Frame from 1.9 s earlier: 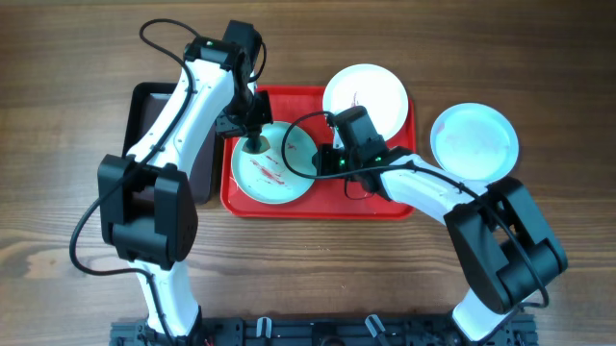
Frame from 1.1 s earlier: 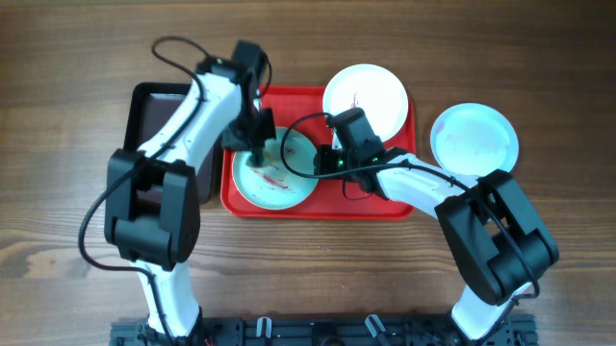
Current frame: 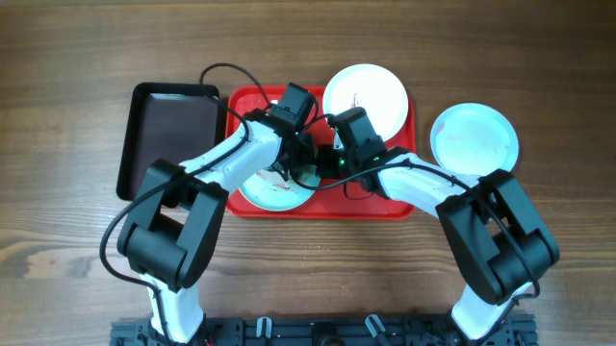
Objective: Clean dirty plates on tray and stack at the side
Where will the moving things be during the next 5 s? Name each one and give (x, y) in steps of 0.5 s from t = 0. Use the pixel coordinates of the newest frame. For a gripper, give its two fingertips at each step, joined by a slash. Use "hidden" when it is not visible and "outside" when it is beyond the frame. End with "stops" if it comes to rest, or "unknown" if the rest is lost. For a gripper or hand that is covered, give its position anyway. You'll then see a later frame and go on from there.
green and yellow sponge: (302, 173) (267, 179) (280, 190) (281, 181) (237, 152) (266, 149) (290, 158) (292, 155) (263, 166) (265, 166) (283, 150)
robot's left gripper: (295, 160)/(295, 160) (248, 174)/(248, 174) (295, 185)/(295, 185) (283, 186)/(283, 186) (243, 164)/(243, 164) (259, 149)/(259, 149) (304, 162)/(305, 162) (294, 153)/(294, 153) (247, 162)/(247, 162) (285, 177)/(285, 177) (282, 153)/(282, 153)

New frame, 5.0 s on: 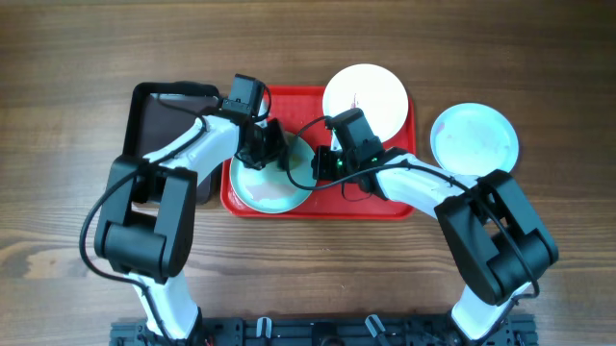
green and yellow sponge: (283, 150) (281, 170) (284, 183) (301, 168) (278, 159) (254, 176) (259, 189) (283, 189) (297, 181) (262, 164) (244, 185)
robot's left gripper: (282, 153)/(282, 153) (244, 168)/(245, 168) (293, 188)/(293, 188) (305, 163)/(305, 163) (269, 152)/(269, 152) (248, 171)/(248, 171) (261, 181)/(261, 181) (306, 188)/(306, 188) (304, 174)/(305, 174) (249, 157)/(249, 157) (233, 180)/(233, 180)

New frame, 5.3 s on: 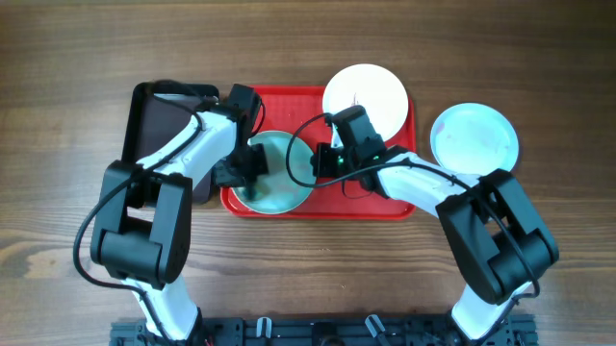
light green plate: (272, 172) (272, 172) (272, 172) (272, 172) (270, 172) (269, 172) (294, 165) (340, 147) (343, 134) (344, 119) (351, 103)
green and yellow sponge: (249, 190) (299, 179) (294, 161) (269, 162) (257, 144) (244, 126) (249, 127) stops
robot's left gripper: (252, 186)/(252, 186) (299, 179)/(300, 179) (292, 162)/(292, 162) (256, 163)/(256, 163) (252, 120)/(252, 120) (241, 114)/(241, 114) (247, 115)/(247, 115) stops
robot's right gripper: (313, 161)/(313, 161) (313, 161)/(313, 161) (313, 161)/(313, 161) (313, 161)/(313, 161) (314, 170)/(314, 170) (310, 175)/(310, 175) (334, 169)/(335, 169) (392, 146)/(393, 146) (394, 137)/(395, 137) (381, 109)/(381, 109) (390, 102)/(390, 102)

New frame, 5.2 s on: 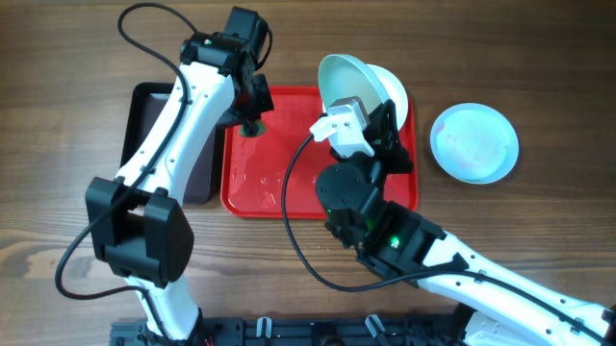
light green plate: (353, 96) (346, 116) (284, 172) (264, 184) (264, 184) (259, 178) (268, 161) (274, 153) (274, 154) (275, 151) (276, 149)
green and yellow sponge: (252, 127) (252, 127) (252, 127) (252, 127) (252, 127) (252, 127) (252, 128) (252, 152) (254, 175) (257, 162) (260, 150)
robot's left gripper: (249, 115)/(249, 115) (249, 115)/(249, 115) (249, 116)/(249, 116) (249, 116)/(249, 116) (249, 116)/(249, 116) (249, 116)/(249, 116) (249, 116)/(249, 116) (249, 142)/(249, 142) (246, 166)/(247, 166) (246, 153)/(246, 153) (252, 133)/(252, 133)
robot's right gripper: (390, 102)/(390, 102) (376, 124)/(377, 124) (321, 164)/(322, 164) (302, 169)/(312, 168) (290, 150)/(298, 146) (292, 156)/(293, 155) (311, 156)/(311, 156) (317, 156)/(317, 156) stops

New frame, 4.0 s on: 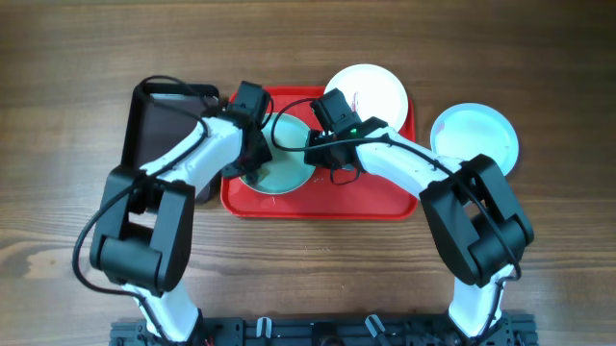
light green plate: (274, 154) (275, 151) (276, 149) (276, 149) (276, 158) (275, 158) (275, 155) (274, 154) (275, 154) (285, 149) (309, 135)
green and yellow sponge: (254, 175) (257, 162) (260, 150) (261, 143) (261, 158) (277, 170) (263, 174) (271, 170) (281, 150) (250, 138) (233, 151)
robot's left gripper: (246, 166)/(247, 166) (246, 153)/(246, 153) (252, 133)/(252, 133) (258, 127)/(258, 127) (250, 154)/(250, 154) (283, 159)/(284, 159) (247, 161)/(248, 161) (285, 167)/(285, 167) (292, 143)/(292, 143) (240, 134)/(240, 134) (220, 137)/(220, 137)
robot's right gripper: (316, 156)/(317, 156) (316, 154)/(317, 155) (317, 154)/(317, 154) (317, 154)/(317, 154) (316, 154)/(317, 154) (316, 154)/(317, 154) (316, 154)/(316, 154) (316, 154)/(316, 154) (315, 154)/(315, 154) (323, 162)/(323, 162) (356, 133)/(357, 133)

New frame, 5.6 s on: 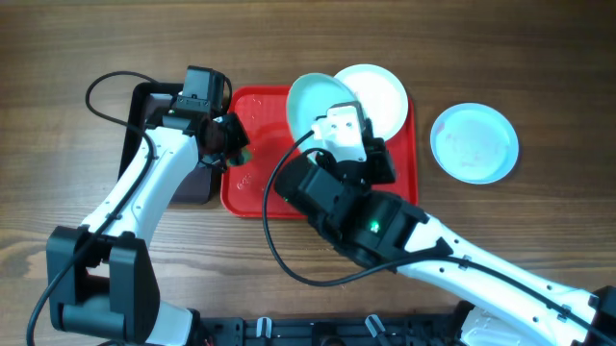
light green plate: (325, 118) (323, 124) (333, 129) (359, 132) (386, 133) (428, 134) (468, 137) (477, 142) stops
robot's right gripper: (370, 120)/(370, 120) (376, 112)/(376, 112) (376, 128)/(376, 128) (416, 133)/(416, 133) (432, 147)/(432, 148) (472, 149)/(472, 149) (535, 167)/(535, 167) (531, 186)/(531, 186) (501, 163)/(510, 174) (423, 99)/(444, 107) (384, 128)/(400, 136)

